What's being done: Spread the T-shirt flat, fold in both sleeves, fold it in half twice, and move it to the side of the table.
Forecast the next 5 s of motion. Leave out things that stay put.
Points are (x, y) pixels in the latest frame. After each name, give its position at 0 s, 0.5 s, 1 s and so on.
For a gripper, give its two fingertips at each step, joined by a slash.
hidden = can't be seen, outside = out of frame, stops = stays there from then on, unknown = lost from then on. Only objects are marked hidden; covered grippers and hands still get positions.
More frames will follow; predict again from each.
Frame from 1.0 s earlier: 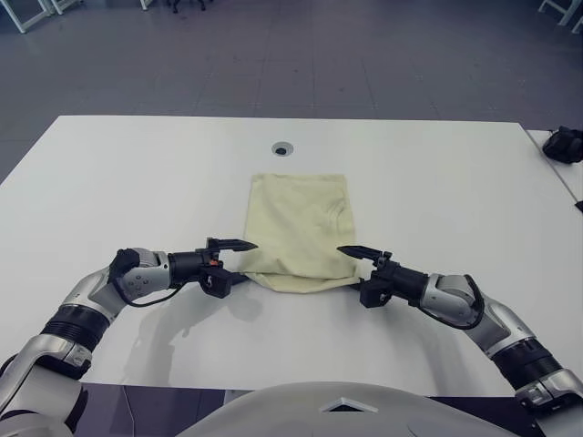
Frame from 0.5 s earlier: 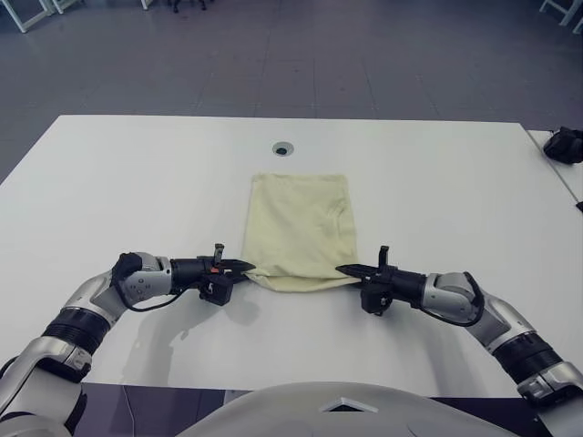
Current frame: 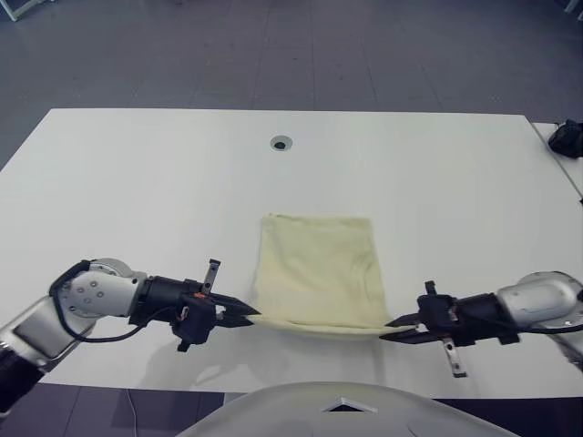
pale yellow T-shirt: (320, 278) (324, 285) (326, 284) (330, 280) (333, 275) (332, 268) (330, 260) (329, 256) (353, 230) (432, 202) (497, 217)
left gripper: (261, 314)/(255, 322) (255, 272)/(260, 284) (267, 249)/(271, 263) (273, 220)/(279, 242) (270, 179)/(286, 216) (273, 168)/(290, 210) (276, 165)/(294, 208) (230, 115)/(267, 154) (165, 57)/(228, 88) (185, 92)/(241, 118) (192, 110)/(246, 135)
right gripper: (384, 325)/(379, 337) (385, 264)/(377, 275) (378, 246)/(369, 258) (382, 229)/(371, 242) (389, 188)/(375, 202) (377, 189)/(366, 200) (361, 199)/(353, 208) (340, 216)/(336, 224) (343, 212)/(341, 221) (409, 187)/(408, 192) (465, 188)/(461, 194)

